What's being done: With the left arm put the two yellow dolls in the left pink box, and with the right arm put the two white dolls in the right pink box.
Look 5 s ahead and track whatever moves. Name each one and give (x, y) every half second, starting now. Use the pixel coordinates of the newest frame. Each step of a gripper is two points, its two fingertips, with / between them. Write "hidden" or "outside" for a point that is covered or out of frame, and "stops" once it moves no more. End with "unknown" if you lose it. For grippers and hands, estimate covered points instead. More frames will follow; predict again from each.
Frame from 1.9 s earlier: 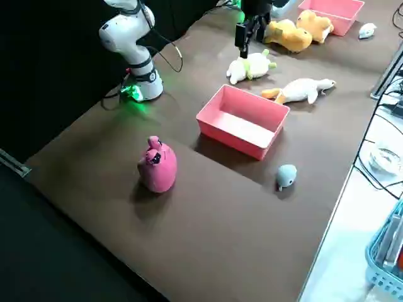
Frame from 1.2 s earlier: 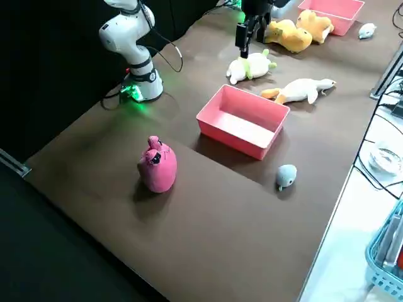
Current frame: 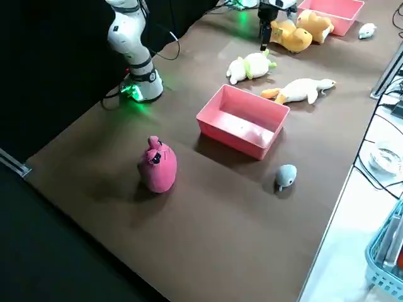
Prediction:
white and green plush doll: (251, 67) (251, 67) (251, 66) (251, 65) (251, 64) (248, 70) (241, 83) (237, 94) (234, 103) (231, 111) (230, 114)
yellow and cream plush doll: (314, 26) (314, 26) (315, 24) (316, 20) (317, 15) (321, 10) (327, 4) (331, 2) (333, 4) (335, 7) (336, 8)
robot's left gripper: outside (306, 7)/(315, 2) (309, 16)/(318, 10) (311, 23)/(318, 18) (316, 19)/(317, 18) outside outside outside outside outside (313, 3)/outside
robot's right gripper: (263, 50)/(261, 39) (262, 56)/(257, 46) (258, 60)/(252, 50) (256, 66)/(250, 56) (254, 65)/(251, 61) (258, 49)/(258, 48) (249, 66)/(248, 65) (238, 89)/(237, 88) (230, 110)/(229, 109) (234, 109)/(227, 99) (268, 76)/(256, 64)

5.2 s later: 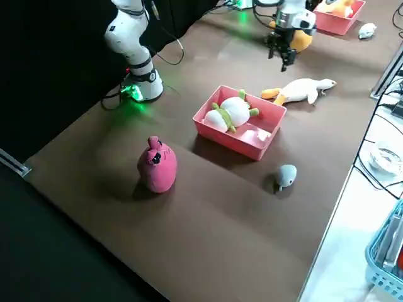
white plush goose: (299, 91) (299, 91) (299, 91) (299, 92) (281, 97) (260, 104) (242, 111) (241, 116) (241, 120) stops
yellow plush duck: (289, 36) (289, 36) (289, 36) hidden hidden hidden (327, 1) (326, 4) stops
robot's left gripper: (301, 17)/(310, 12) (297, 33)/(306, 29) (298, 39)/(303, 38) (302, 32)/(303, 32) (308, 7)/(309, 6) outside outside (332, 1)/outside (336, 2)/outside outside outside
robot's right gripper: (285, 72)/(273, 60) (308, 86)/(296, 75) (306, 90)/(296, 78) (303, 92)/(298, 85) (299, 78)/(298, 76) (265, 83)/(264, 80) (242, 112)/(242, 110) (244, 122)/(244, 120) (254, 119)/(252, 104) (261, 92)/(258, 74) (258, 70)/(262, 53)

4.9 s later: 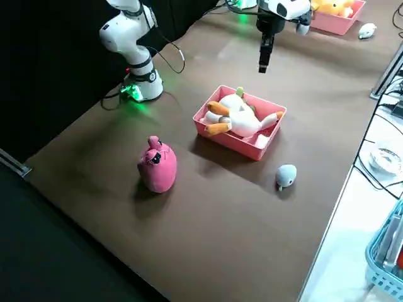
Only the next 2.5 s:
robot's right gripper: (262, 71)/(264, 54) (256, 69)/(262, 53) (257, 52)/(264, 35) (244, 56)/(256, 40) stops

